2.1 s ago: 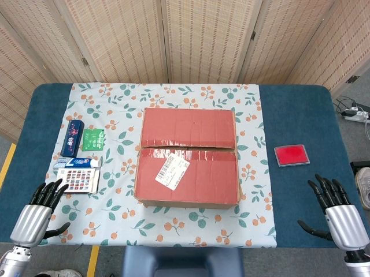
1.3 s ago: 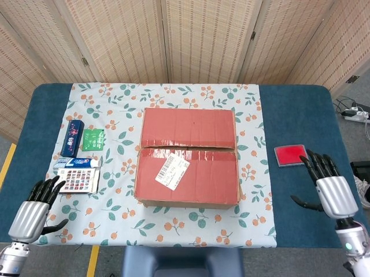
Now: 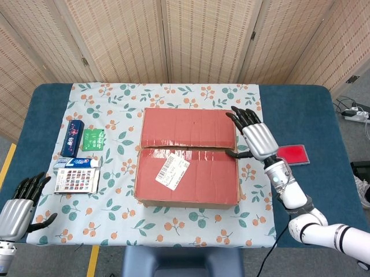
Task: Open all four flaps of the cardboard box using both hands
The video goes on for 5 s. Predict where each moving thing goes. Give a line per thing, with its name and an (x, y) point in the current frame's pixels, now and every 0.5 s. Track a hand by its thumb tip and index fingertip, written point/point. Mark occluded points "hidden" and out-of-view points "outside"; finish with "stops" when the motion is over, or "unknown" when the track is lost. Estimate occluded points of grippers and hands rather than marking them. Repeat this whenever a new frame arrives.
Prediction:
cardboard box with red flaps: (188, 157) (188, 157) (188, 157) (188, 151) (188, 148) (188, 157) stops
left robot hand: (57, 214)/(50, 177) (54, 214)/(47, 176) (47, 211)/(38, 175) (39, 208)/(27, 171) (36, 206)/(23, 170) (40, 207)/(29, 171) (44, 208)/(35, 172) (45, 207)/(36, 172) (44, 207)/(34, 172) (44, 208)/(34, 172) (46, 208)/(36, 173)
right robot hand: (226, 151)/(226, 113) (221, 150)/(221, 114) (221, 133)/(221, 91) (218, 95)/(227, 57) (229, 82)/(242, 46) (226, 107)/(233, 77) (230, 133)/(230, 111) (236, 143)/(232, 124) (232, 148)/(227, 131) (228, 152)/(220, 134) (227, 168)/(218, 151)

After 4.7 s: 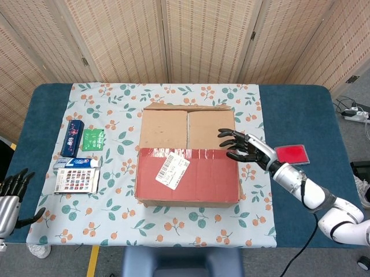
cardboard box with red flaps: (188, 157) (188, 157) (188, 163) (187, 171) (187, 169) (187, 169) (187, 169) (187, 169) (191, 169) (194, 169) (195, 168)
left robot hand: (45, 208)/(35, 173) (46, 208)/(38, 173) (48, 209)/(40, 174) (48, 210)/(40, 174) (48, 210)/(40, 174) (48, 210)/(38, 173) (45, 210)/(34, 173) (43, 210)/(31, 172) (46, 211)/(34, 173) (51, 213)/(41, 174) (57, 214)/(49, 174)
right robot hand: (227, 154)/(218, 136) (228, 178)/(218, 161) (227, 212)/(218, 195) (224, 234)/(217, 215) (215, 200)/(217, 188) (193, 172)/(204, 167) (179, 167)/(189, 161) (175, 165)/(186, 161) (185, 162)/(193, 157) (200, 156)/(207, 150) (220, 151)/(228, 144)

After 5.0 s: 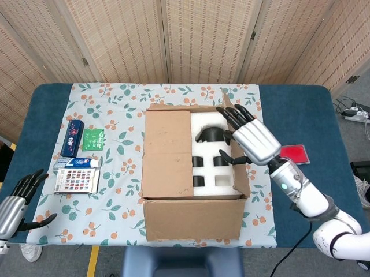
cardboard box with red flaps: (195, 168) (203, 166) (200, 168) (199, 168) (199, 168) (199, 168) (199, 168) (199, 168) (199, 168) (199, 168) (195, 167)
left robot hand: (57, 214)/(49, 174) (60, 211)/(52, 172) (63, 200)/(66, 173) (93, 183)/(104, 180) (132, 161)/(140, 169) (156, 151)/(161, 160) (176, 150)/(180, 159) (190, 152)/(193, 160) (192, 152)/(194, 158) (186, 149)/(189, 151) (176, 138)/(180, 140)
right robot hand: (220, 151)/(228, 144) (271, 158)/(279, 154) (306, 184)/(308, 156) (326, 214)/(329, 184) (351, 219)/(356, 190) (364, 218)/(369, 190) (364, 218)/(369, 190) outside outside outside (365, 222)/(369, 196)

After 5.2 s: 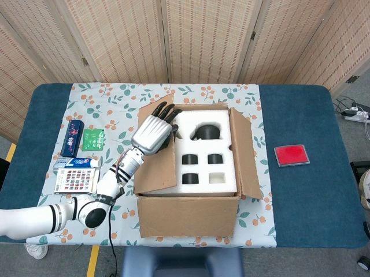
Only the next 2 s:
cardboard box with red flaps: (193, 166) (193, 166) (185, 164) (188, 166) (189, 166)
left robot hand: (172, 134)/(176, 136) (140, 121)/(145, 124) (107, 113)/(113, 117) (73, 127)/(87, 115) (53, 181)/(49, 151)
right robot hand: (365, 222)/(369, 196) (356, 219)/(358, 198) (345, 215)/(346, 193) (345, 211)/(350, 188) (338, 201)/(350, 173)

